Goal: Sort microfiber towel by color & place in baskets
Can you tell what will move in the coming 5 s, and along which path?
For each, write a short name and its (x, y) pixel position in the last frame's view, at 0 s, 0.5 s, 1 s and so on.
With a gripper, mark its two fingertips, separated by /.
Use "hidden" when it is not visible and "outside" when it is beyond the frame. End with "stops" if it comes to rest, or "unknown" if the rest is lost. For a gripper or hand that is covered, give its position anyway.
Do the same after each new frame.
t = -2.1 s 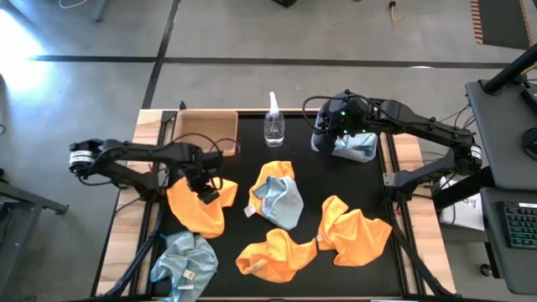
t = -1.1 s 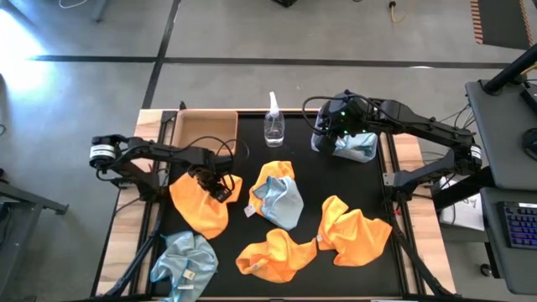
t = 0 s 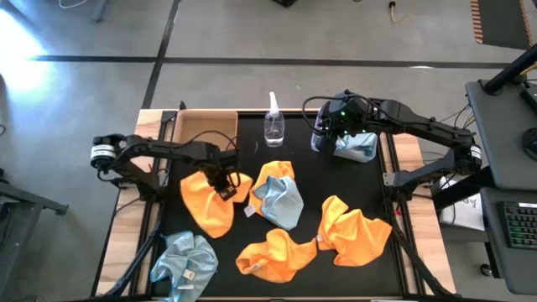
orange microfiber towel: (213, 200) (234, 170) (222, 107) (183, 74) (174, 72) (185, 89) (196, 107) (199, 117) (202, 128) (205, 136) (205, 136)
robot's left gripper: (224, 190)/(225, 190) (232, 158)/(232, 158) (212, 109)/(213, 109) (167, 62)/(168, 63) (166, 68)/(167, 68) (184, 89)/(185, 89) (187, 102)/(187, 102) (184, 108)/(189, 109) (198, 126)/(203, 129) (221, 143)/(223, 146) (228, 150)/(230, 154)
robot's right gripper: (315, 132)/(318, 126) (315, 132)/(318, 126) (315, 132)/(318, 126) (315, 132)/(318, 126) (315, 132)/(318, 126) (315, 132)/(318, 126) (315, 132)/(318, 127) (315, 132)/(318, 127) (315, 132)/(318, 127) (316, 133)/(320, 127) (315, 151)/(319, 147)

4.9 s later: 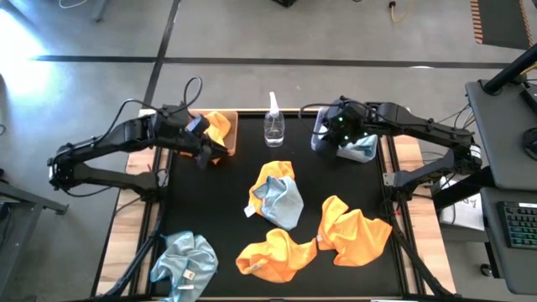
robot's left gripper: (227, 150)/(229, 153) (228, 150)/(230, 153) (224, 150)/(225, 154) (222, 149)/(222, 154) (217, 151)/(218, 156) (212, 151)/(213, 156) (208, 149)/(209, 154) stops
robot's right gripper: (317, 147)/(320, 142) (305, 176)/(308, 171) (292, 188)/(295, 183) (291, 193)/(291, 187) (287, 186)/(284, 180) (283, 188)/(280, 182) (284, 198)/(281, 192) (289, 200)/(286, 194) (289, 201)/(286, 195) (283, 198)/(282, 196) (283, 196)/(283, 196)

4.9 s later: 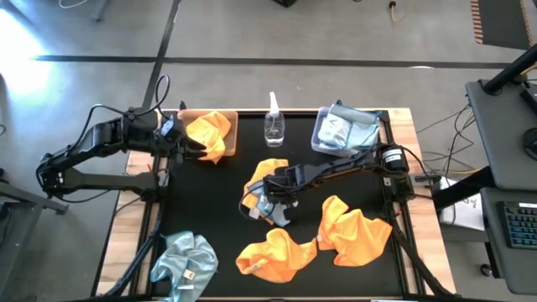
blue microfiber towel: (272, 200) (268, 194) (265, 192) (263, 190) (272, 182) (283, 164) (314, 145) (340, 123) (349, 111) stops
robot's left gripper: (206, 149)/(206, 154) (202, 148)/(203, 153) (200, 148)/(201, 153) (199, 148)/(200, 153) (200, 148)/(200, 153) (200, 145)/(200, 150) (201, 134)/(202, 138) (209, 125)/(211, 129) (213, 119)/(216, 124) stops
robot's right gripper: (282, 197)/(282, 196) (279, 188)/(279, 188) (267, 175)/(267, 175) (262, 169)/(262, 169) (272, 163)/(272, 163) (287, 142)/(287, 142) (314, 122)/(314, 122) (340, 95)/(340, 95) (365, 71)/(365, 71) (368, 74)/(368, 74) (361, 80)/(362, 80)

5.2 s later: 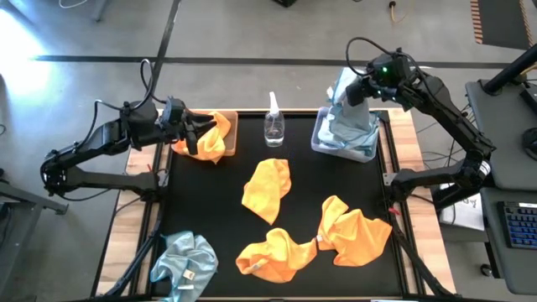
blue microfiber towel: (351, 110) (347, 128) stops
robot's left gripper: (214, 118)/(216, 122) (214, 118)/(216, 122) (214, 114)/(216, 119) (213, 112)/(215, 117) (214, 114)/(216, 120) (227, 147)/(227, 152) (236, 155)/(237, 159) (247, 162)/(250, 166) (250, 169)/(253, 172) (253, 176)/(256, 179) (253, 181)/(256, 184)
robot's right gripper: (360, 82)/(360, 82) (364, 99)/(369, 97) (358, 97)/(363, 95) (331, 105)/(333, 104) (312, 131)/(313, 129) (307, 139)/(308, 136) (300, 149)/(302, 147) (307, 152)/(309, 150) (310, 152)/(311, 149) (312, 153)/(313, 151) (313, 154)/(314, 151)

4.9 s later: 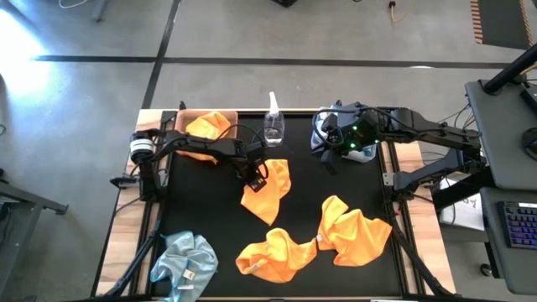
orange microfiber towel: (266, 190) (266, 191) (269, 193) (275, 180) (271, 152) (252, 134) (233, 116) (214, 104) (194, 99) (185, 106) (187, 113)
robot's left gripper: (253, 180)/(256, 183) (253, 181)/(256, 184) (255, 187)/(255, 188) (277, 174)/(277, 174) (267, 136)/(267, 136) (260, 129)/(260, 129) (229, 108)/(230, 109) (196, 90)/(197, 90) (173, 86)/(173, 86) (168, 100)/(168, 100) (173, 111)/(173, 111)

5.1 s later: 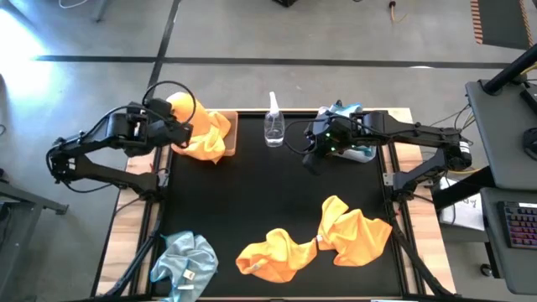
orange microfiber towel: (188, 115) (194, 118) (201, 122) (204, 130) (202, 134) stops
robot's left gripper: (172, 110)/(172, 110) (183, 102)/(183, 102) (194, 111)/(194, 111) (195, 113)/(196, 114) (193, 118)/(200, 121) (208, 121)/(209, 124) (213, 137)/(212, 142) (237, 165)/(236, 171) (252, 171)/(253, 179) (262, 200)/(266, 208) (266, 224)/(271, 233)
robot's right gripper: (304, 154)/(305, 152) (304, 154)/(305, 152) (304, 154)/(306, 152) (304, 154)/(306, 152) (304, 154)/(306, 152) (302, 154)/(303, 151) (299, 160)/(301, 157) (305, 189)/(307, 187) (342, 213)/(343, 210) (352, 221)/(353, 218) (352, 221)/(353, 218)

